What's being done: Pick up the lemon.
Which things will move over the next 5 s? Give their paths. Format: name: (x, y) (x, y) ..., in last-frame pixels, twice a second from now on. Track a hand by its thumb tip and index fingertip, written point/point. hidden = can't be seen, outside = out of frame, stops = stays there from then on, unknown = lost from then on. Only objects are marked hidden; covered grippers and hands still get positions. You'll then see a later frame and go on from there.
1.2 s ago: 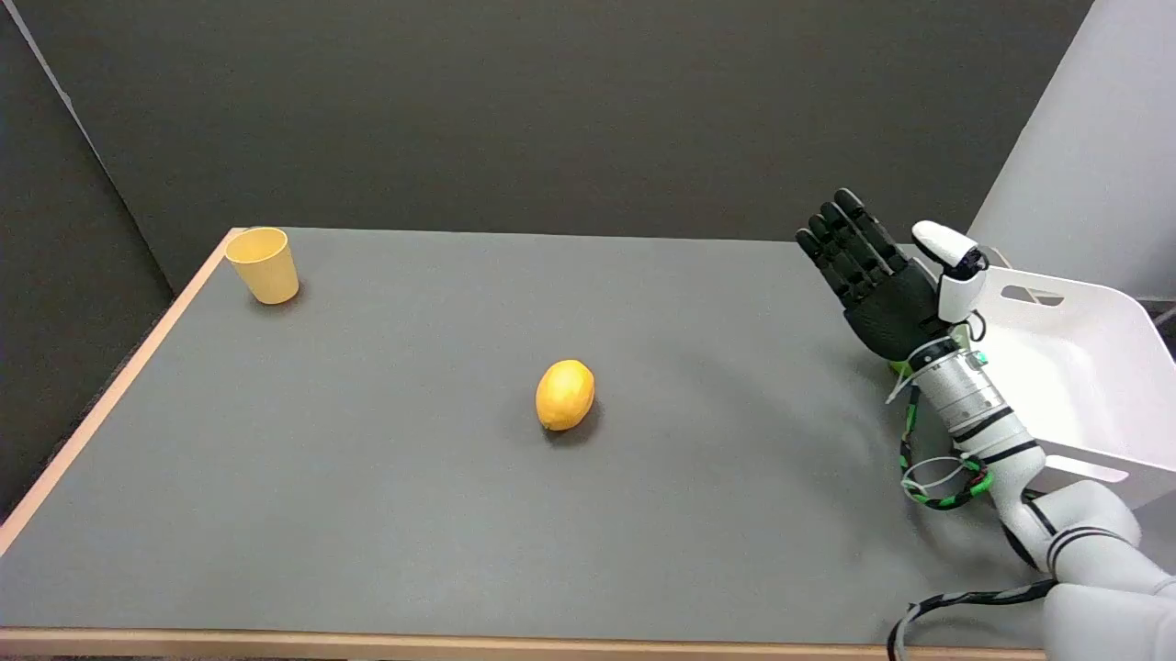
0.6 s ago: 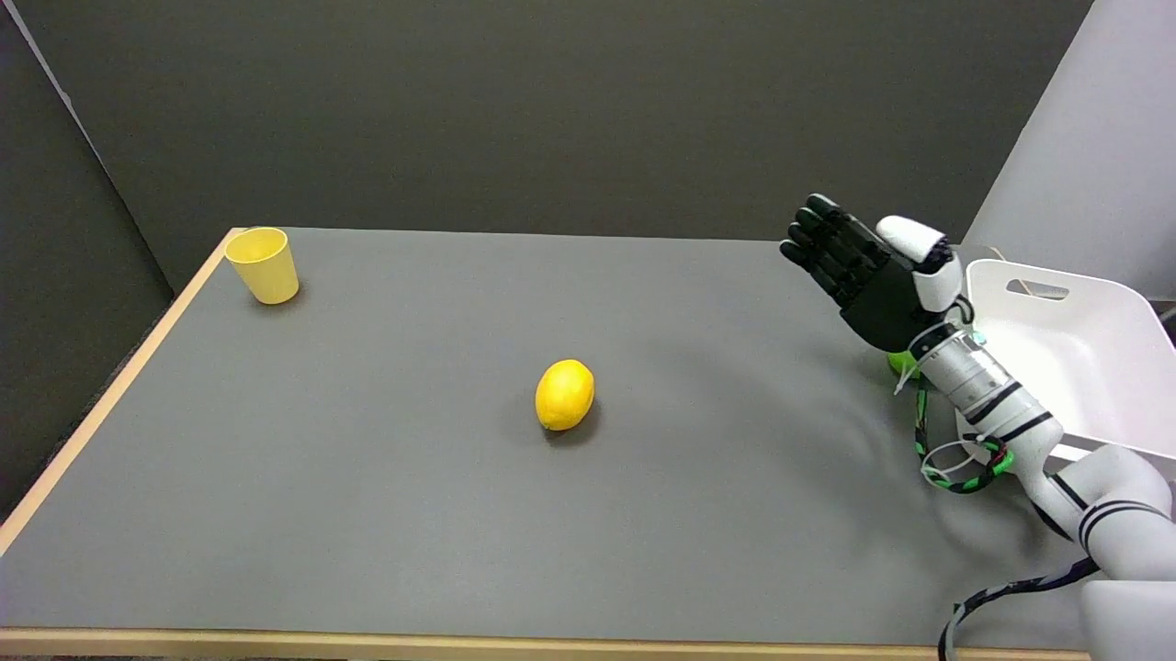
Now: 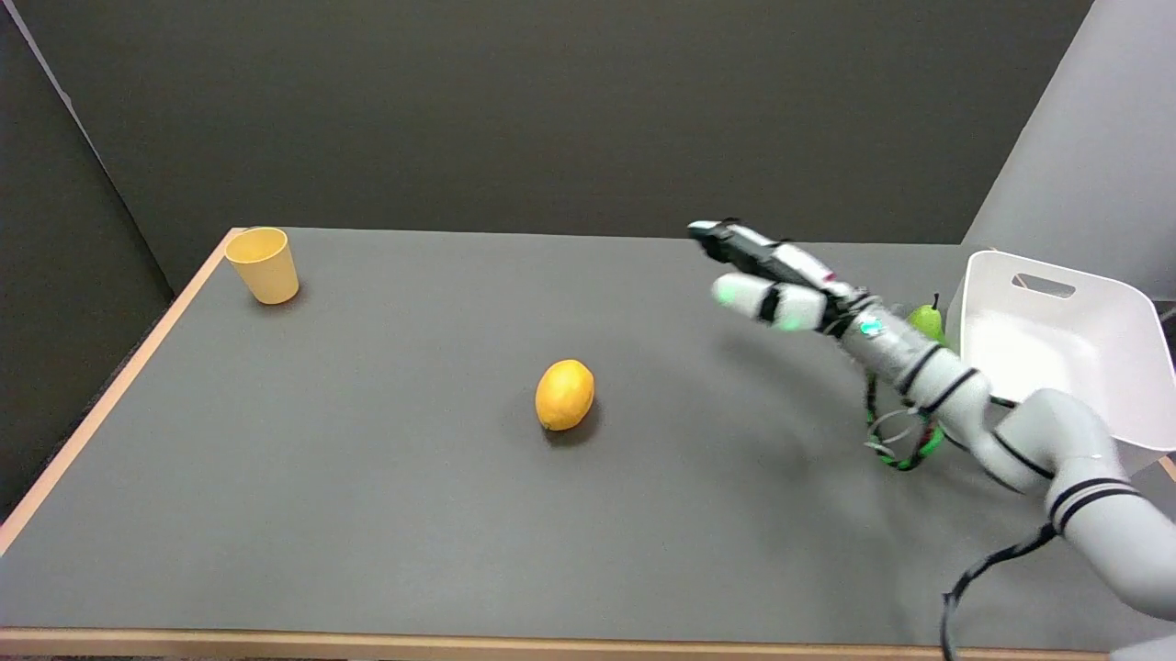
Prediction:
yellow lemon: (564, 395) (564, 395) (564, 395) (564, 395) (564, 395) (564, 395) (552, 397) (537, 409) (544, 417) (545, 422) (545, 427)
five-fingered robot hand: (717, 288)/(691, 228) (578, 365)/(564, 278) (478, 415)/(461, 318) (485, 411)/(467, 332) (519, 422)/(502, 346) (559, 430)/(524, 351) (566, 417)/(525, 354) (557, 420)/(520, 361) (544, 439)/(509, 360) (534, 453)/(511, 380) (524, 467)/(512, 400)

